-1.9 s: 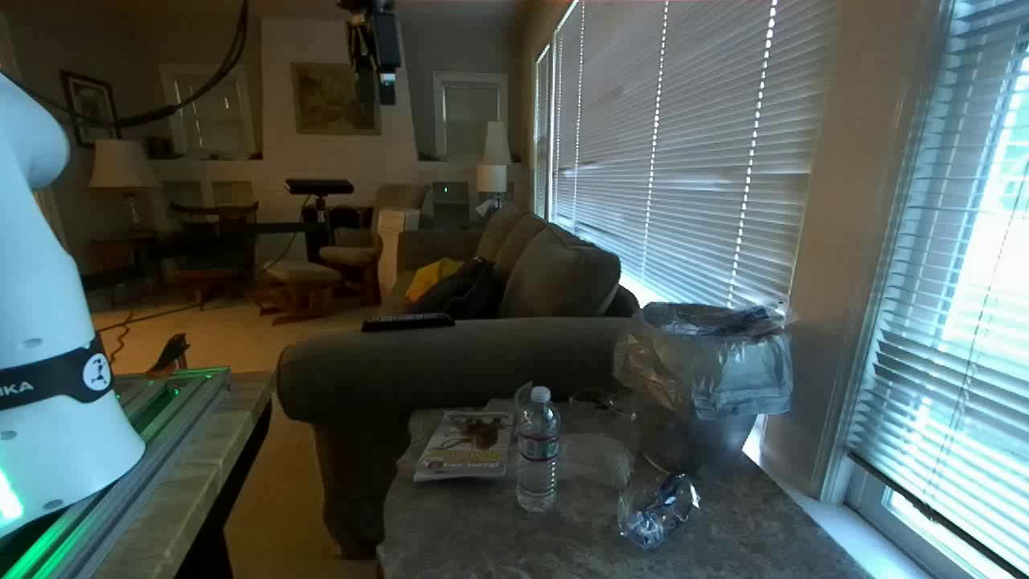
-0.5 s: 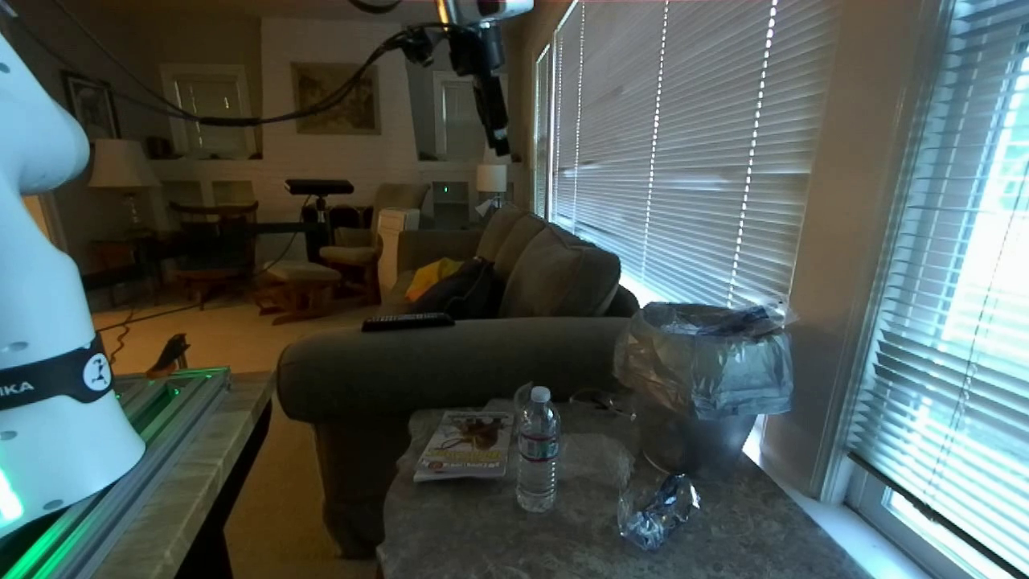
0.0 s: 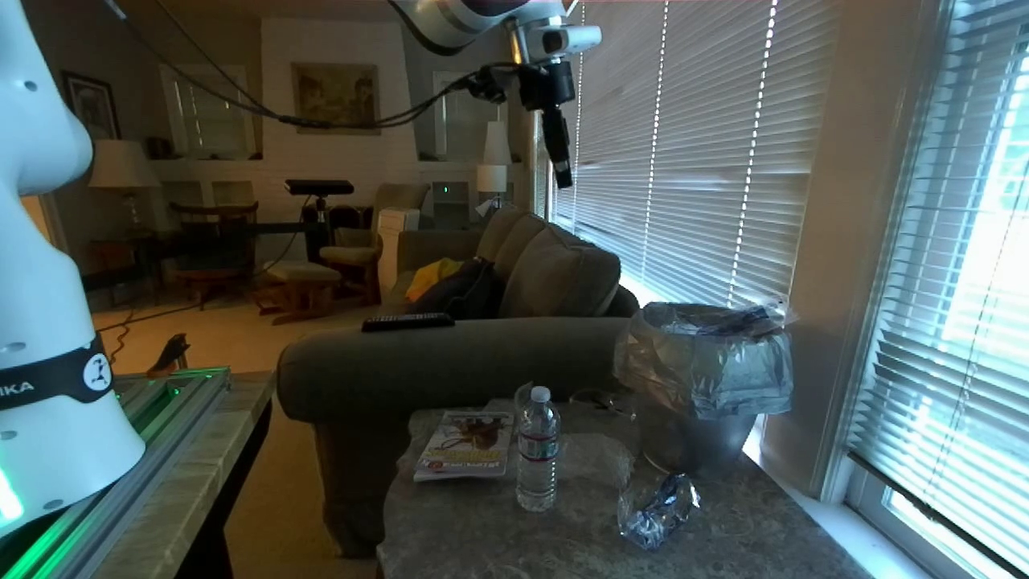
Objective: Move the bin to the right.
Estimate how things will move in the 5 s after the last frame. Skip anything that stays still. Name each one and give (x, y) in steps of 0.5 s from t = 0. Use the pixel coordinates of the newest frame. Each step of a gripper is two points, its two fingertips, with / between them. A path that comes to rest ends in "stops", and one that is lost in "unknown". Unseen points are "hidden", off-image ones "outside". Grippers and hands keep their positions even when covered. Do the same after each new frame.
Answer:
gripper: (569, 187)/(569, 180) (595, 218)/(601, 212) (602, 244)/(618, 242) (614, 255)/(632, 251) (623, 269)/(643, 265) (651, 308)/(674, 299) (665, 338)/(688, 325) (672, 348)/(693, 335) (677, 355)/(690, 347) (683, 352)/(685, 351) (690, 356)/(692, 355)

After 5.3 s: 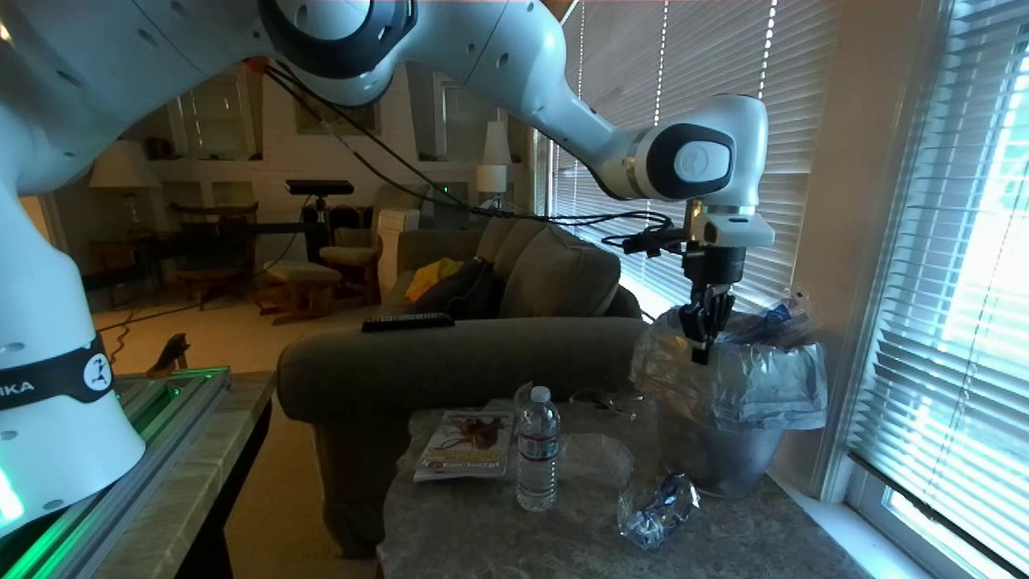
metal bin with plastic liner: (728, 392) (753, 408) (762, 425) (761, 442) (762, 455) (776, 458) (790, 460) (799, 462) stops
crumpled clear and blue wrapper: (658, 511) (655, 513) (642, 519) (621, 528) (609, 532) stops
gripper: (702, 364)/(704, 362) (718, 377)/(721, 375) (717, 389)/(720, 388) (697, 401)/(701, 400) (693, 409)/(698, 408) (700, 409)/(704, 408) (708, 407)/(713, 406) (722, 407)/(727, 406) (718, 410)/(724, 409) (726, 389)/(759, 381) (675, 345)/(731, 339)

